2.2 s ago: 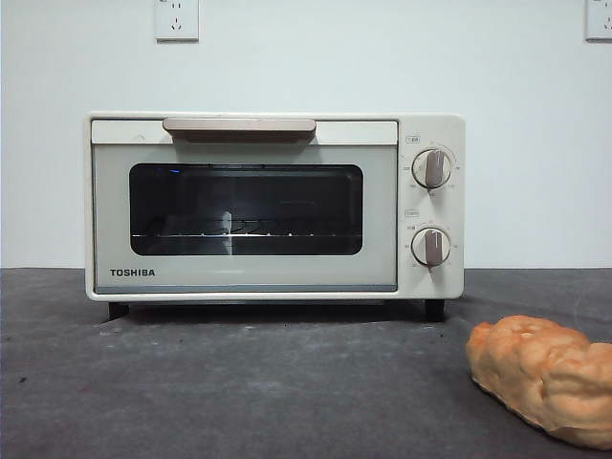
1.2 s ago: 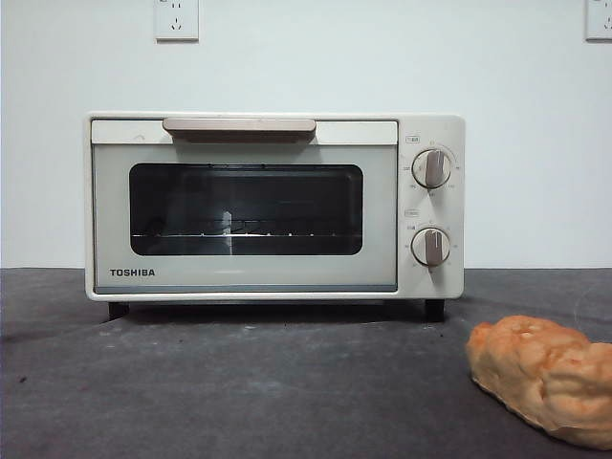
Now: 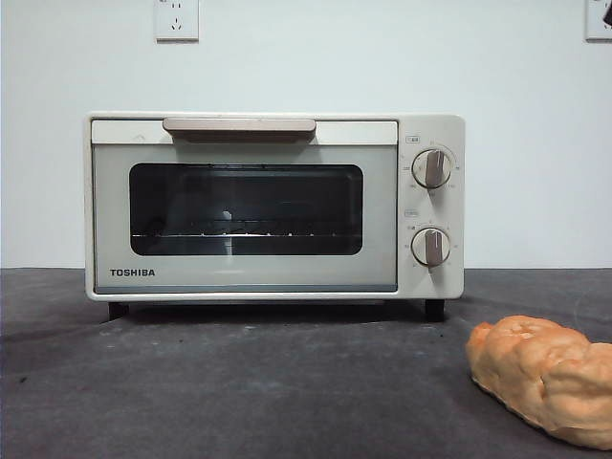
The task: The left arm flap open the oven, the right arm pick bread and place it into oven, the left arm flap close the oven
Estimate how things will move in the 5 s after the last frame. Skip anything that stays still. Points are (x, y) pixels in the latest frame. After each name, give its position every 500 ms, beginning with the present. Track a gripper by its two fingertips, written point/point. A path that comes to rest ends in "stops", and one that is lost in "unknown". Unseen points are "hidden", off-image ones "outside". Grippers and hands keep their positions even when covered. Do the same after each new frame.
golden braided bread: (553, 382) (553, 382) (553, 382) (555, 365) (554, 265) (553, 160) (556, 150) (556, 150) (556, 150) (554, 149) (523, 128)
oven door with window and handle: (245, 206) (245, 206) (245, 206) (245, 206) (245, 206) (245, 206) (245, 206) (241, 211) (230, 228) (224, 312) (226, 324)
left gripper: outside outside outside outside outside (176, 55)/(183, 48) (228, 116)/(235, 111) (241, 142)/(249, 137) (245, 196)/(256, 190) (227, 212)/(240, 207) (166, 89)/(179, 82)
right gripper: (604, 20)/(610, 25) (548, 129)/(607, 156) (492, 300)/(586, 317) (493, 353)/(577, 345) (497, 261)/(570, 245) (495, 156)/(563, 137) (498, 145)/(566, 127) (498, 145)/(566, 127) (498, 145)/(566, 127) (497, 145)/(565, 127) (464, 121)/(535, 105)

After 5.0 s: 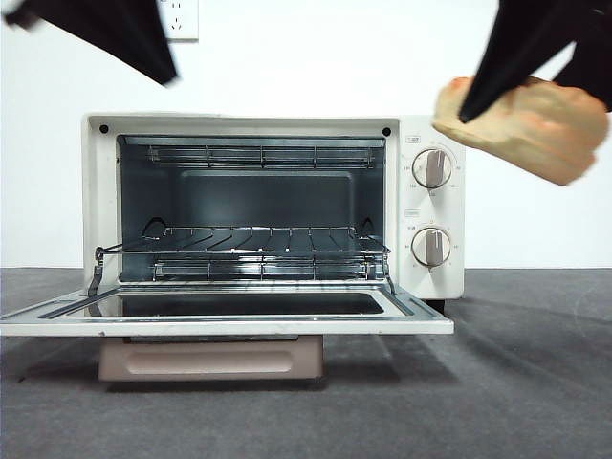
golden braided bread: (522, 127) (353, 140) (285, 197) (297, 215) (295, 223) stops
left gripper: (164, 83)/(176, 77) (17, 94)/(32, 86) outside outside outside outside outside outside (3, 59)/(16, 50) outside (7, 289)/(17, 281)
right gripper: (463, 120)/(534, 104) (313, 129)/(376, 132) (258, 184)/(311, 199) (269, 200)/(326, 221) (257, 156)/(337, 185) (295, 65)/(379, 100) (338, 15)/(416, 66) (331, 18)/(406, 81) (329, 36)/(406, 96) stops

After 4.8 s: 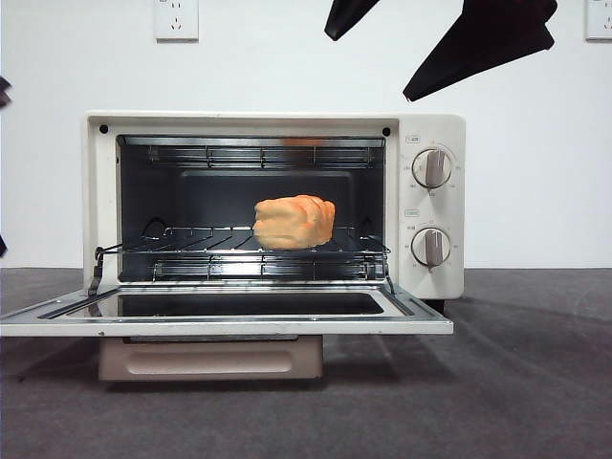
golden braided bread: (295, 223) (295, 223) (296, 220) (299, 211) (296, 202) (295, 213) stops
oven door with window and handle: (226, 324) (226, 324) (226, 311) (228, 276) (239, 206) (246, 206) stops
left gripper: (0, 256)/(6, 250) (16, 323)/(27, 314) (35, 347)/(45, 337) (60, 317)/(68, 307) (92, 239)/(98, 230) (98, 198)/(102, 191) (53, 35)/(59, 25) outside outside outside outside
right gripper: (331, 37)/(407, 98) (331, 37)/(407, 98) (331, 37)/(407, 98) (331, 37)/(407, 98) (331, 37)/(407, 98) (331, 37)/(408, 97) (320, 24)/(397, 85) (317, 21)/(395, 82) (312, 0)/(361, 56) stops

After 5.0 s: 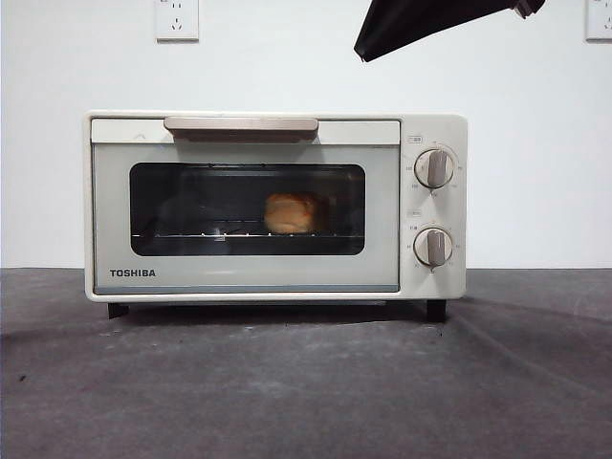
right gripper: (312, 0)/(361, 56) (312, 0)/(361, 56) (321, 0)/(371, 48) (348, 0)/(398, 27) outside outside outside outside outside outside outside

